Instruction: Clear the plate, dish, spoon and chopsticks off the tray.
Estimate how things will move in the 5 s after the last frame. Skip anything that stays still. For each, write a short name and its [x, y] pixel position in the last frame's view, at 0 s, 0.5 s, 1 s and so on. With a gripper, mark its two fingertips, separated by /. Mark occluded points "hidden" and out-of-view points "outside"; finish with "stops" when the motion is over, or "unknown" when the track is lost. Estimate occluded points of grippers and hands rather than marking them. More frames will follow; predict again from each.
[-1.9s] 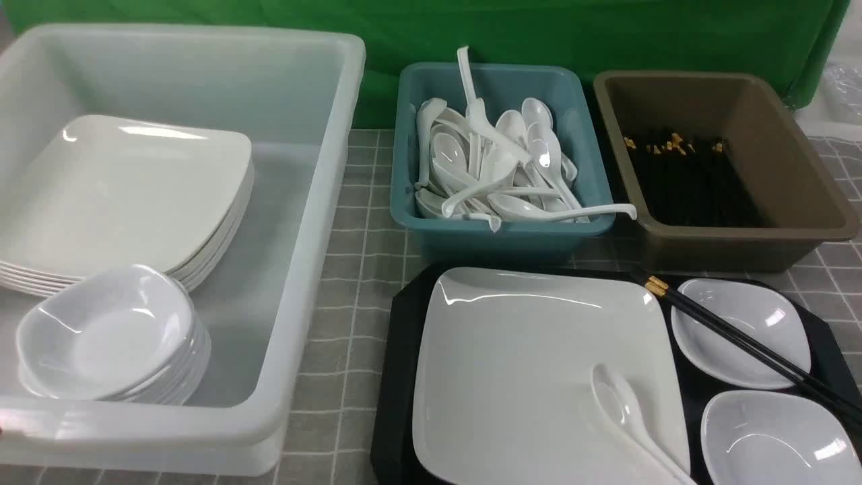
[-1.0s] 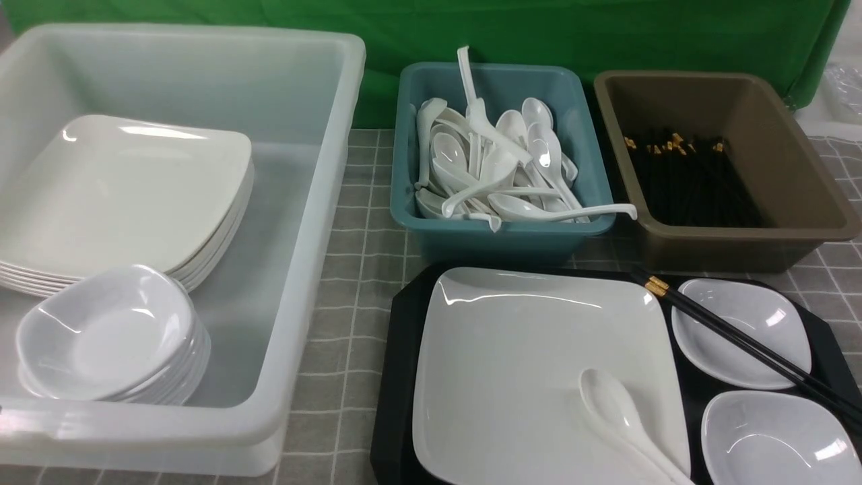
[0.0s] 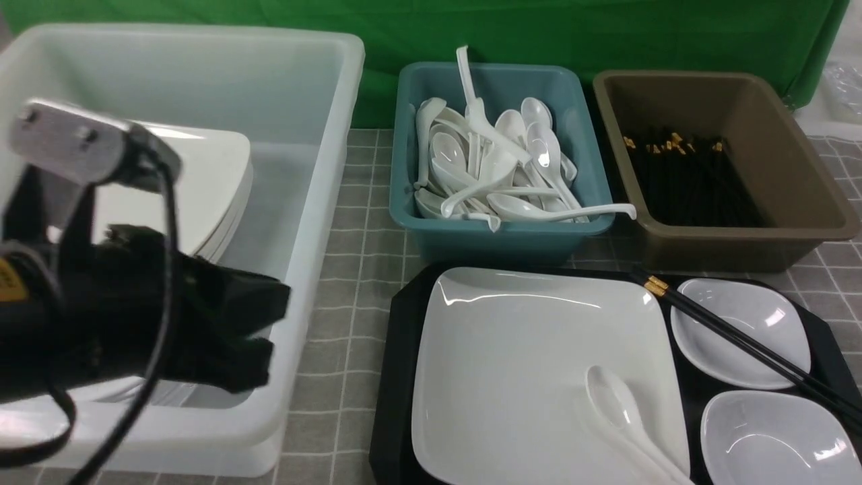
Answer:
black chopsticks with gold bands: [752, 346] [752, 346] [752, 346] [752, 346] [762, 350] [717, 287] [733, 94] [715, 183] stops
robot's left gripper: [270, 294]/[272, 296] [334, 326]/[337, 328] [270, 280]/[272, 282] [154, 312]/[157, 315] [153, 313]/[156, 316] [135, 263]/[138, 266] [97, 184]/[100, 188] [97, 191]/[101, 194] [112, 226]/[116, 230] stops
robot's right gripper: outside outside [773, 347]/[801, 335] [726, 339]/[760, 323] [735, 352]/[743, 346] [692, 296]/[698, 286] [718, 42]/[740, 44] [774, 117]/[803, 115] [647, 461]/[687, 435] [612, 449]/[650, 426] [620, 428]/[640, 414]

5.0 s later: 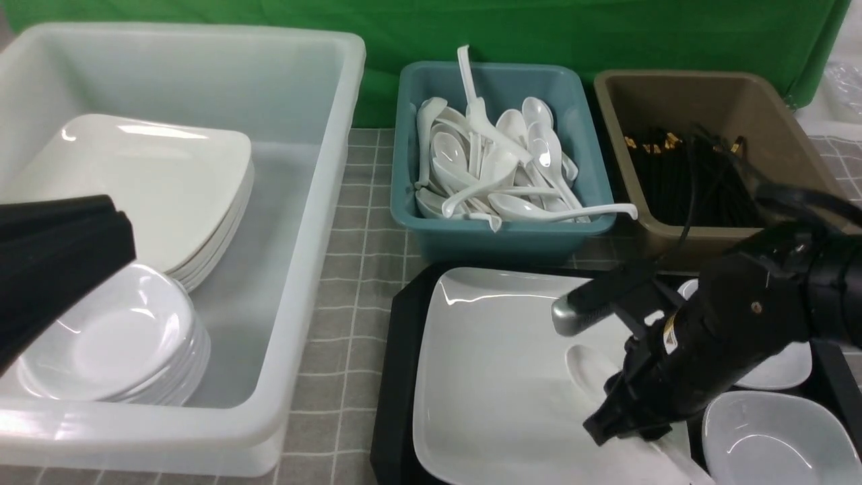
white soup spoon: [628, 410] [563, 57] [550, 120] [545, 145] [545, 145] [545, 145] hidden [545, 145] hidden [545, 145] [545, 145]
small white dish: [781, 445] [781, 445] [781, 445] [781, 445] [773, 427] [760, 397] [259, 202] [109, 287] [100, 326] stops
robot's left gripper: [114, 230]/[117, 233] [109, 226]/[113, 230] [110, 232]/[113, 236] [110, 238]/[113, 242] [111, 241]/[114, 245] [113, 249]/[116, 253] outside outside outside outside [29, 265]/[32, 268]
robot's right gripper: [620, 428]/[640, 414] [540, 52]/[566, 49] [609, 160]/[648, 147] outside/[778, 479] outside [751, 475]/[758, 470] [269, 205]/[276, 196] [70, 323]/[75, 312] [97, 373]/[136, 279] [441, 255]/[460, 223] [723, 381]/[758, 342]

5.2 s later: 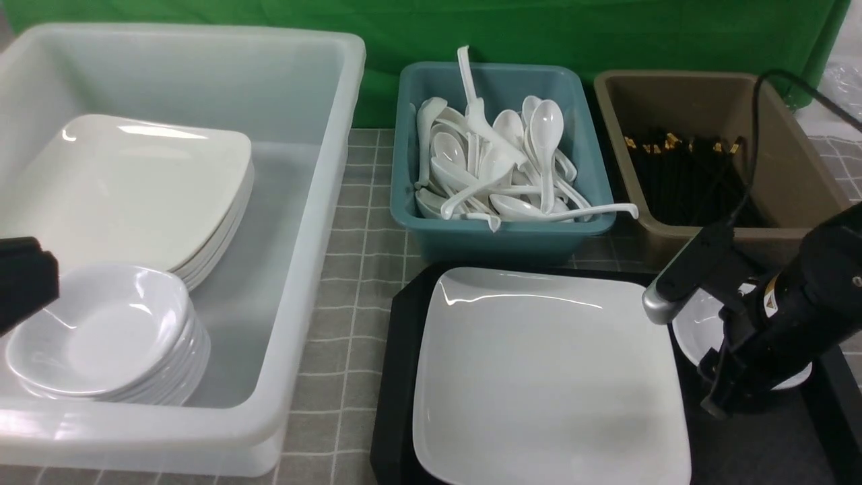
small white dish: [741, 333] [749, 336] [722, 304] [445, 212] [97, 280] hidden hidden [97, 318] stops
robot's left gripper: [31, 266]/[34, 269] [37, 274]/[40, 277] [38, 282]/[41, 286] outside outside outside [97, 320]/[102, 326] outside [445, 457]/outside [455, 439]/outside [456, 458]/[448, 479]
robot's right gripper: [715, 392]/[744, 352] [715, 394]/[727, 372] [748, 363]/[752, 358] [356, 226]/[362, 217] [42, 308]/[46, 298] [104, 380]/[131, 304] [488, 192]/[500, 176] outside outside outside outside

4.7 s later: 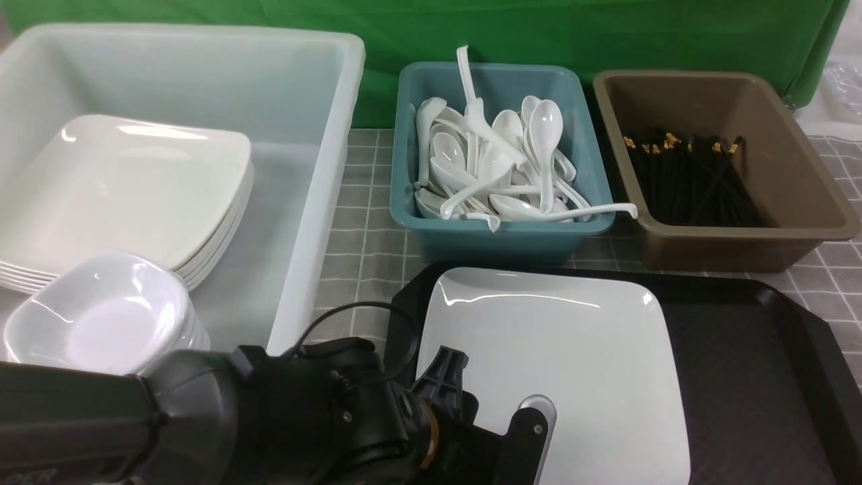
large white square plate: [550, 379] [552, 395] [555, 384] [361, 78] [206, 152] [114, 192] [118, 188] stops
robot's left gripper: [459, 437]/[443, 484] [460, 481]/outside [453, 458]/[452, 464] [253, 171]/[254, 178] [95, 162]/[97, 166] [130, 217]/[132, 220] [132, 204]/[146, 236] [72, 83]/[164, 136] outside [71, 268]/[73, 269] [78, 285]/[80, 287]
robot's right gripper: outside outside outside outside [801, 314]/[804, 311] [806, 355]/[809, 351] [804, 360]/[807, 356] [803, 359]/[807, 354] [801, 362]/[809, 350] [801, 357]/[813, 341] outside

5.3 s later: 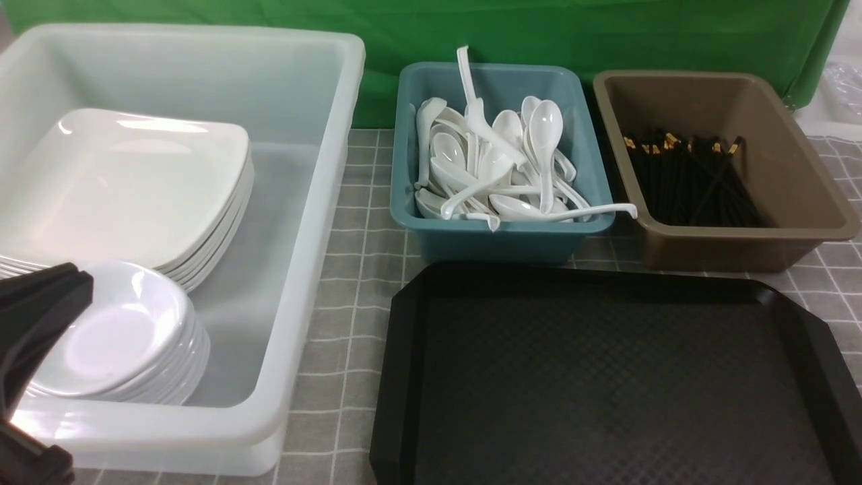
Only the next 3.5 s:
robot's left gripper: [77, 285]/[79, 286] [75, 284]/[77, 285] [74, 284]/[77, 285] [73, 281]/[75, 283] outside outside stops

